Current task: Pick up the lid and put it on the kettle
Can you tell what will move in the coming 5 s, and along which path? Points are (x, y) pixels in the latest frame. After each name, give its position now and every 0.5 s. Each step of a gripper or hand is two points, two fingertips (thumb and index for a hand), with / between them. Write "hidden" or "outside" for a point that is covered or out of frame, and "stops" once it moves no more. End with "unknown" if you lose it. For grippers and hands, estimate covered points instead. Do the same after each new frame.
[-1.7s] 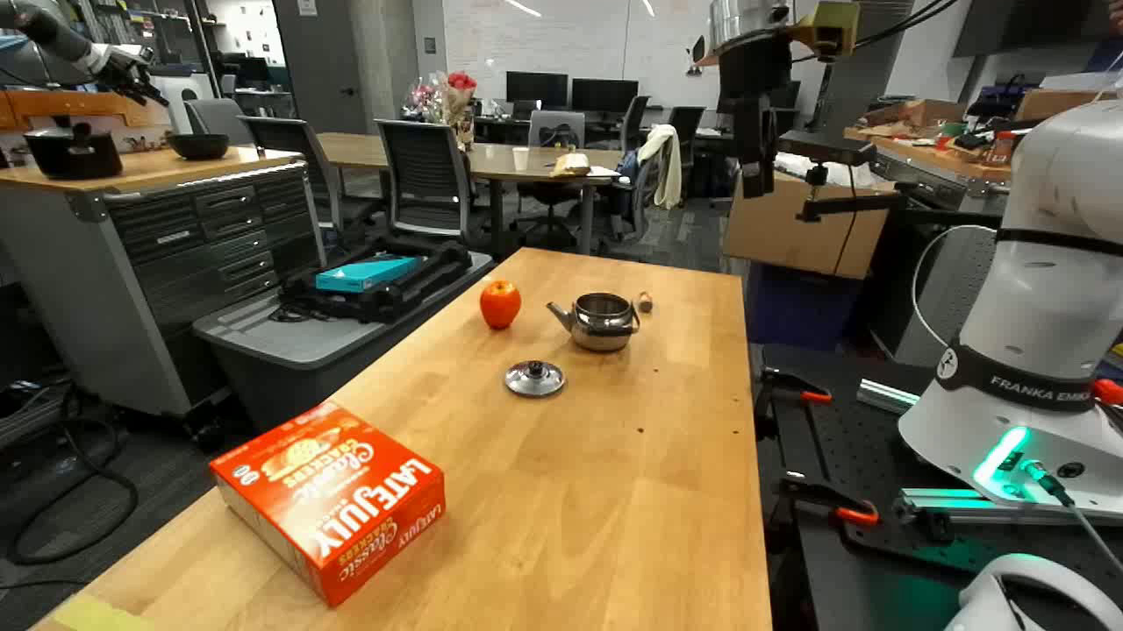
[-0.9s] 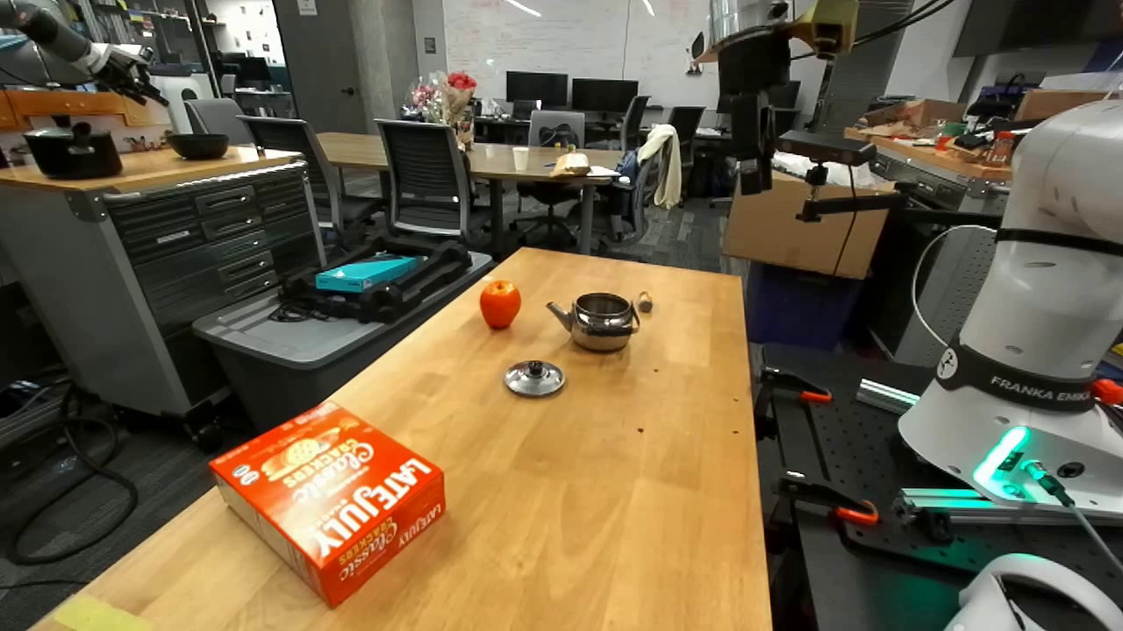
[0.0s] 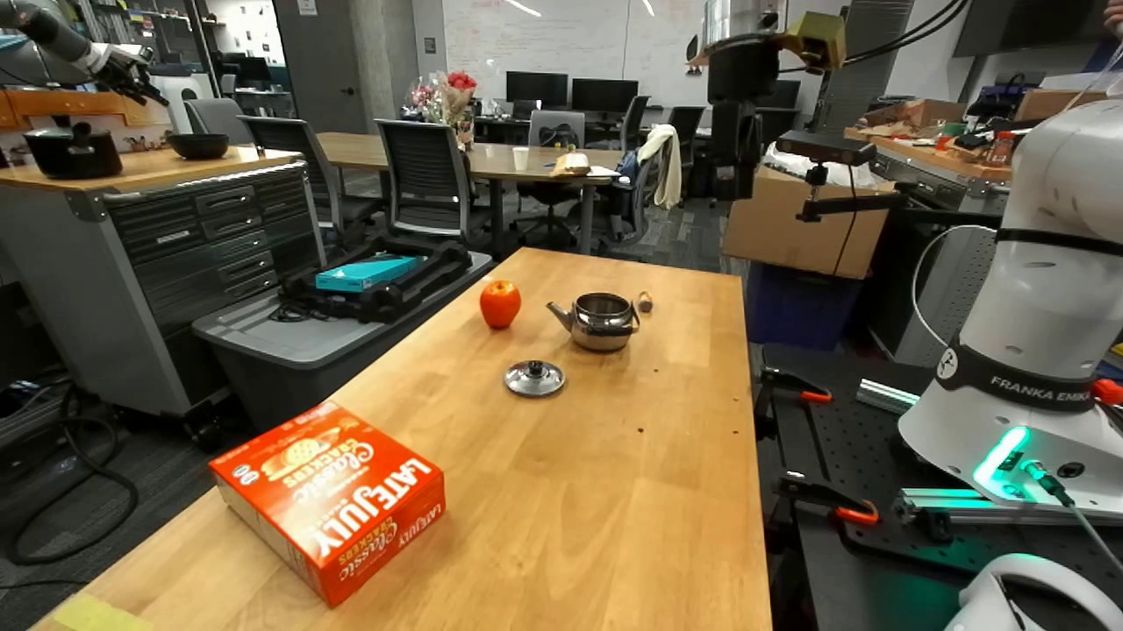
human hand: (1114, 5)/(1105, 12) (1083, 4)/(1066, 9) (1039, 11)/(1018, 19) (1012, 18)/(986, 15) (1001, 48)/(975, 41) (1000, 71)/(972, 64) (993, 96)/(965, 96) (986, 114)/(960, 120) (983, 124)/(958, 132) (978, 137)/(950, 143) (973, 149)/(945, 155)
gripper: (742, 198)/(728, 201) (717, 200)/(695, 201) (670, 200)/(638, 201) (627, 206)/(586, 207) (584, 220)/(541, 223) (566, 256)/(523, 262) (567, 283)/(524, 293) (567, 309)/(524, 321) (556, 322)/(511, 334) (553, 334)/(509, 348) (551, 345)/(507, 360)

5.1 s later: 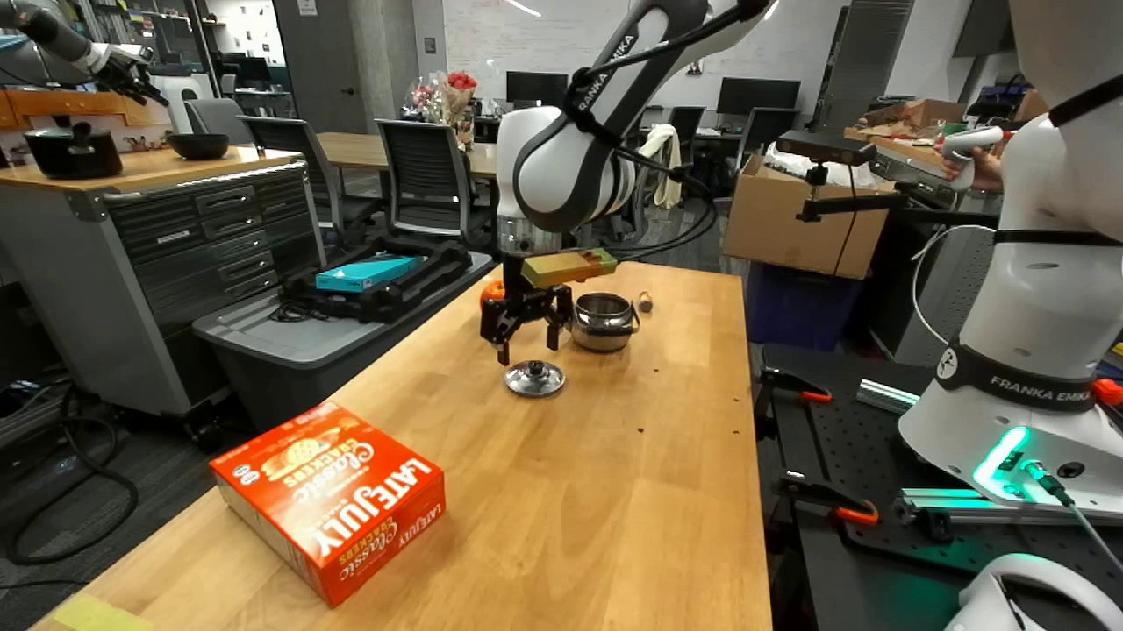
round metal lid with black knob: (535, 377) (533, 378) (530, 379) (529, 380) (541, 373) (535, 346) (539, 302) (553, 264) (574, 263) (588, 273) (594, 289)
human hand: (972, 153)/(944, 158) (977, 148)/(950, 153) (982, 144)/(955, 149) (987, 136)/(960, 141) (998, 103)/(972, 105) (1022, 63)/(993, 67) (1025, 48)/(995, 55) (1012, 70)/(984, 74) (1011, 96)/(984, 100) (1009, 117)/(984, 121) (1018, 118)/(993, 124)
gripper: (551, 349)/(506, 364) (547, 360)/(508, 374) (534, 368)/(519, 373) (534, 369)/(521, 374) (546, 362)/(534, 368) (538, 333)/(526, 338) (543, 289)/(530, 293) (558, 251)/(545, 254) (581, 247)/(569, 250) (593, 263)/(581, 265) (599, 285)/(588, 288)

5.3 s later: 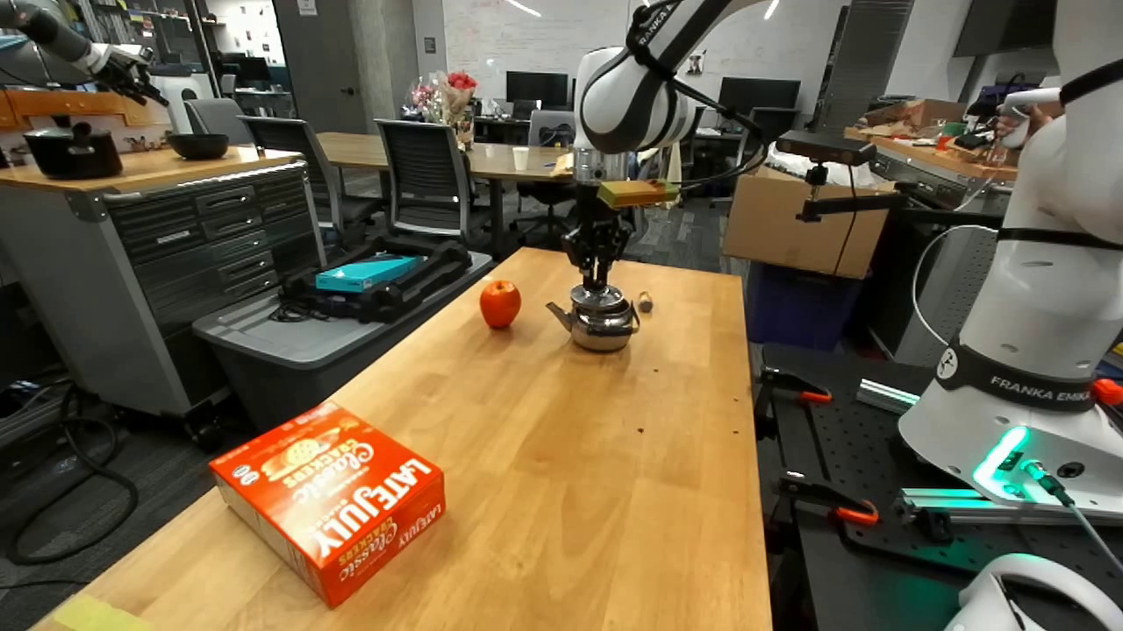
human hand: (1028, 114)/(1004, 119) (1030, 120)/(1005, 125) (1025, 124)/(1000, 130) (1023, 123)/(998, 128) (1018, 127)/(994, 133) (1015, 130)/(991, 136) (1013, 134)/(988, 139) (1014, 135)/(989, 140) (1017, 133)/(992, 138) (1024, 128)/(999, 132) (1030, 124)/(1005, 129)

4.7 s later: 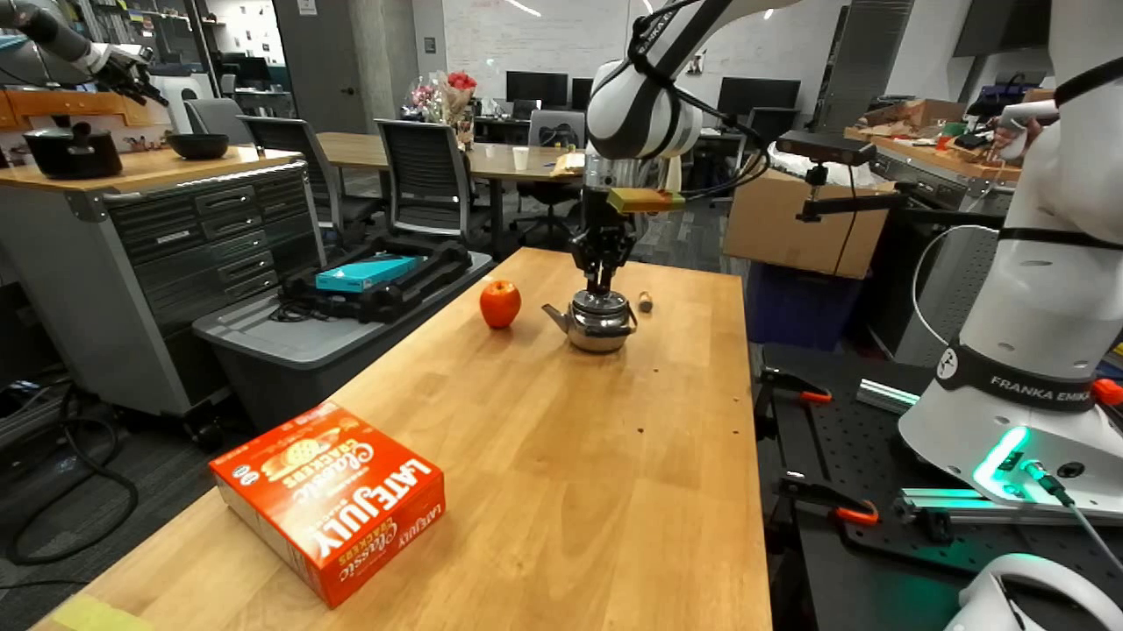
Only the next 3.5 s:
human hand: (1028, 124)/(1004, 128) (1031, 124)/(1007, 130) (1034, 129)/(1010, 134) (1035, 130)/(1011, 135) (1033, 121)/(1009, 125) (1046, 90)/(1023, 97) (1058, 51)/(1032, 51) (1086, 49)/(1061, 48)
gripper: (604, 290)/(593, 293) (602, 291)/(592, 293) (602, 292)/(592, 295) (602, 299)/(592, 303) (607, 299)/(587, 307) (617, 293)/(585, 306) (628, 274)/(599, 287) (636, 254)/(615, 271)

